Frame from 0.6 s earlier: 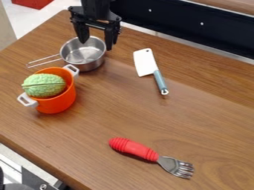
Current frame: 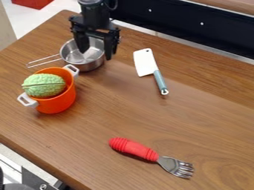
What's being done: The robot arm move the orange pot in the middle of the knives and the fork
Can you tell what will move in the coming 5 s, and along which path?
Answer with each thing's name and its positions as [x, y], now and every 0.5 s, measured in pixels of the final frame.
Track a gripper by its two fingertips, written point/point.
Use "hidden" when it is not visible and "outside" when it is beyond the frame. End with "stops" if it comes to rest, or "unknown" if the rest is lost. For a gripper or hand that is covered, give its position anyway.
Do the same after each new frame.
orange pot with grey handles: [51, 90] [51, 90] [51, 90] [51, 90] [50, 90] [50, 90] [50, 90] [55, 89] [74, 79] [109, 82] [121, 91]
green bumpy toy gourd: [44, 85] [44, 85] [44, 85] [44, 85] [42, 85] [40, 85] [40, 86] [45, 85] [63, 73] [98, 76] [112, 86]
black robot gripper: [83, 53]/[108, 60] [75, 64]/[102, 69] [67, 75]/[95, 79] [60, 86]/[89, 88] [60, 90]/[85, 92] [63, 92]/[81, 94] [66, 94]/[78, 97] [72, 95]/[80, 97] [91, 84]/[98, 87] [127, 89]/[135, 92] [138, 98]/[148, 103]

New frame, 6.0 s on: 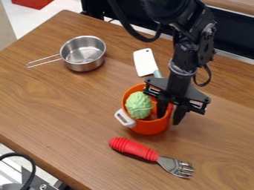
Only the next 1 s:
green bumpy toy gourd: [139, 105] [142, 106] [144, 107]
black robot gripper: [160, 118]/[175, 125] [159, 97]/[182, 102] [157, 76]/[188, 80]

